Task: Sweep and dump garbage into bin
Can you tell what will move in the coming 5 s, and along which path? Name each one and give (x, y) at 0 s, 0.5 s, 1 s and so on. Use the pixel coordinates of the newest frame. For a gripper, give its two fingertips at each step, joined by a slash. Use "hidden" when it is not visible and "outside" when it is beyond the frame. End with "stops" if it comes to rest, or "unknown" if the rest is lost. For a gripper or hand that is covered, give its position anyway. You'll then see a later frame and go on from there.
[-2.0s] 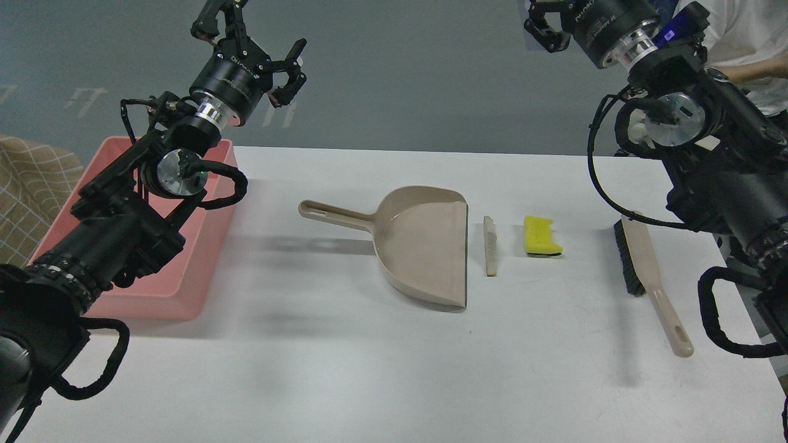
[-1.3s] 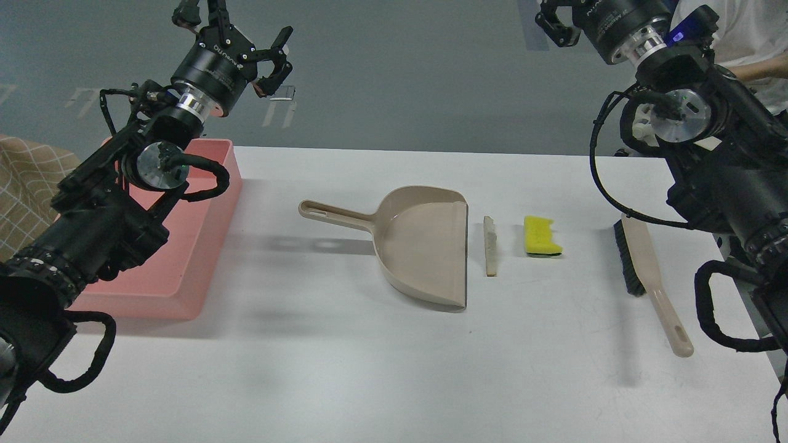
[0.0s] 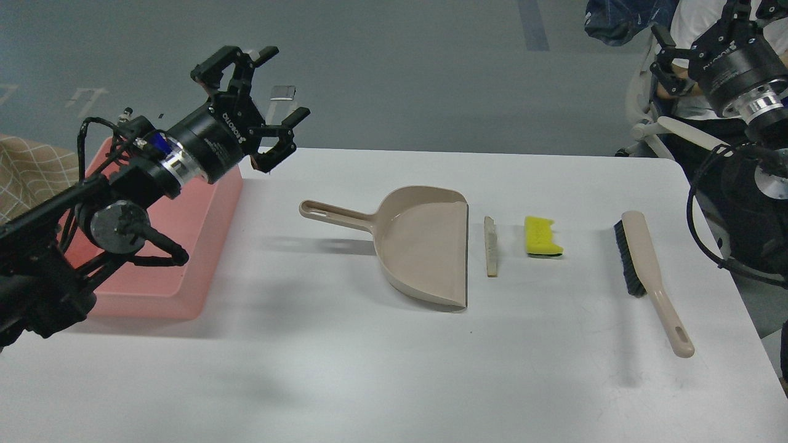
beige dustpan: (409, 241) (409, 241) (409, 241) (409, 241) (409, 241) (410, 231) (410, 214) stops
robot's left gripper: (285, 69)/(309, 118) (360, 199)/(353, 235) (344, 210)/(335, 243) (340, 203)/(334, 225) (337, 204)/(335, 215) (336, 201)/(334, 209) (338, 177)/(337, 185) (343, 179)/(341, 187) (340, 178)/(338, 186) stops
robot's right gripper: outside/(664, 23) outside/(673, 31) outside/(677, 32) outside/(677, 38) outside/(676, 42) outside/(679, 42) (709, 2)/(676, 62) (717, 64)/(747, 88) (679, 174)/(716, 187) (666, 281)/(705, 296) (649, 290)/(685, 304)

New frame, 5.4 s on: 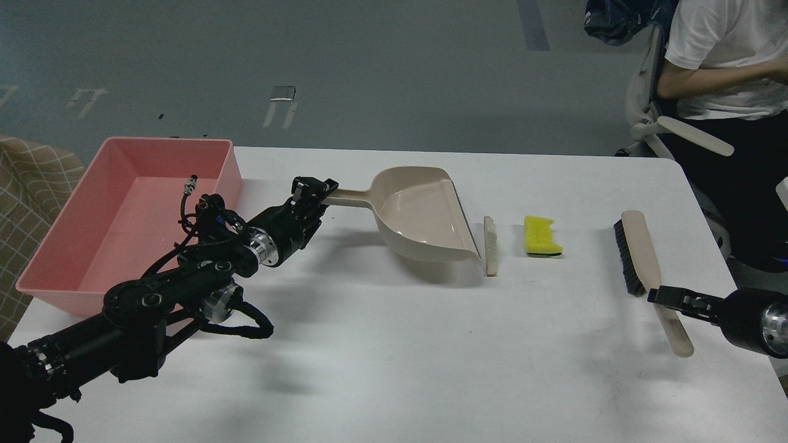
beige dustpan: (406, 213) (406, 214) (404, 218) (406, 226) (406, 228) (405, 230) (404, 228) (406, 220) (410, 185) (407, 168) (390, 134)
beige hand brush: (648, 276) (653, 278) (648, 270) (615, 265) (575, 258) (536, 251) (479, 239) (487, 201) (622, 213) (655, 253) (629, 286)
yellow and green sponge piece: (540, 236) (540, 236) (540, 236) (540, 236) (519, 233) (496, 230) (445, 217) (421, 197) (425, 161) (421, 143) (402, 109)
triangular bread slice: (490, 246) (490, 246) (490, 246) (490, 246) (483, 246) (475, 245) (441, 240) (408, 230) (413, 196) (411, 179) (394, 147)
robot's left gripper: (333, 185)/(332, 194) (332, 188)/(331, 196) (330, 191)/(329, 199) (333, 197)/(332, 205) (334, 200)/(332, 207) (334, 201)/(332, 207) (333, 198)/(331, 205) (332, 194)/(331, 201) (331, 168)/(331, 176) (324, 150)/(325, 157) (296, 122)/(298, 130)
robot's right gripper: (654, 299)/(672, 306) (654, 306)/(666, 311) (650, 296)/(661, 300) (618, 291)/(629, 295) (578, 268)/(588, 272) (539, 275)/(548, 279) (465, 273)/(475, 276) (473, 227)/(483, 232) (604, 223)/(616, 229) (661, 284)/(675, 289) (635, 300)/(666, 313)

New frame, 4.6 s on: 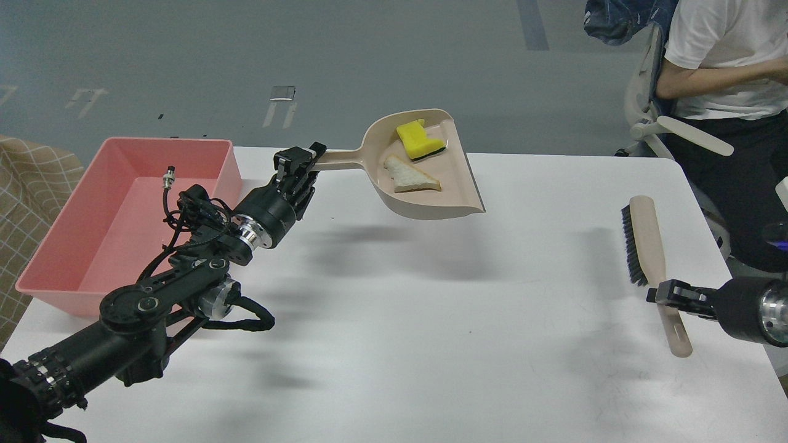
beige dustpan: (405, 165) (383, 121) (279, 86) (174, 93) (74, 158) (54, 173) (65, 165) (76, 104) (242, 61) (390, 162) (404, 210)
beige hand brush: (653, 268) (619, 293) stops
yellow and green sponge piece: (419, 140) (395, 96) (288, 66) (177, 76) (81, 139) (100, 152) (172, 208) (185, 199) stops
triangular bread slice: (409, 176) (388, 134) (285, 102) (178, 110) (74, 173) (55, 186) (142, 202) (181, 244) (177, 255) (177, 255) hidden
robot's left gripper: (318, 146)/(319, 154) (293, 115)/(295, 124) (184, 69)/(190, 79) (61, 113)/(70, 123) outside outside outside outside (124, 17)/(127, 29) (304, 125)/(304, 134) (340, 181)/(337, 188)
robot's right gripper: (644, 300)/(660, 306) (636, 298)/(668, 311) (662, 138)/(686, 175) (736, 37)/(694, 97) (743, 38)/(694, 98) (747, 35)/(695, 95) (765, 27)/(706, 87) (766, 24)/(706, 85) (776, 16)/(715, 77) outside/(664, 58) (719, 7)/(659, 64)

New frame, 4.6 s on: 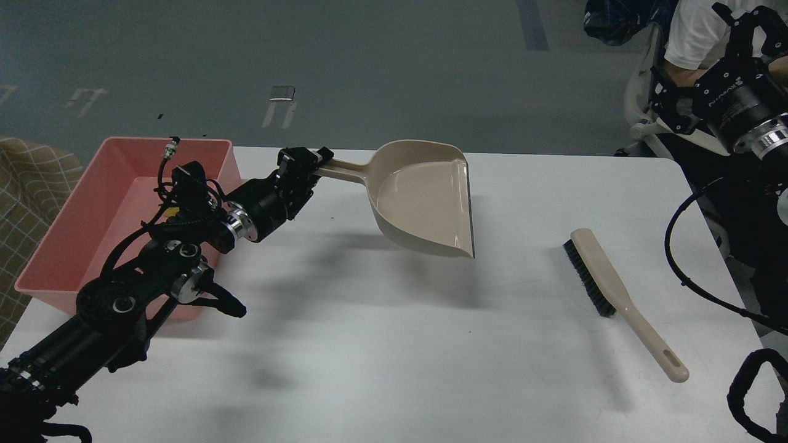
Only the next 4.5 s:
beige dustpan: (406, 194) (403, 215) (400, 231) (394, 230) (389, 228) (395, 228) (388, 232) (383, 236) stops
robot's left gripper: (326, 151)/(325, 159) (336, 186)/(333, 194) (331, 184)/(325, 205) (310, 161)/(302, 188) (319, 158)/(310, 185) (374, 163)/(367, 191) (298, 137)/(289, 163) (249, 70)/(247, 108) (175, 24)/(218, 72) (177, 20)/(221, 68)
robot's right gripper: (719, 4)/(660, 61) (720, 8)/(660, 65) (718, 11)/(659, 67) (719, 13)/(660, 70) (718, 13)/(659, 69) (718, 20)/(660, 75) (719, 23)/(661, 78) (722, 20)/(663, 75) outside/(670, 48) (697, 8)/(628, 56)

